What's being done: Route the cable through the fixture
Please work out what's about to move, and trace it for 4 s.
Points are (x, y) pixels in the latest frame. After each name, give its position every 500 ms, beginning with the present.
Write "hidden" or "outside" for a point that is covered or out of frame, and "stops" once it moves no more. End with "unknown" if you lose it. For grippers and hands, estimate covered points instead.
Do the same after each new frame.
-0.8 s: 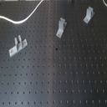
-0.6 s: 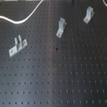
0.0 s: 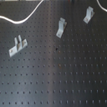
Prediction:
white cable: (40, 3) (46, 1) (65, 1) (84, 1) (86, 1) (85, 1) (86, 2) (86, 2) (86, 3)

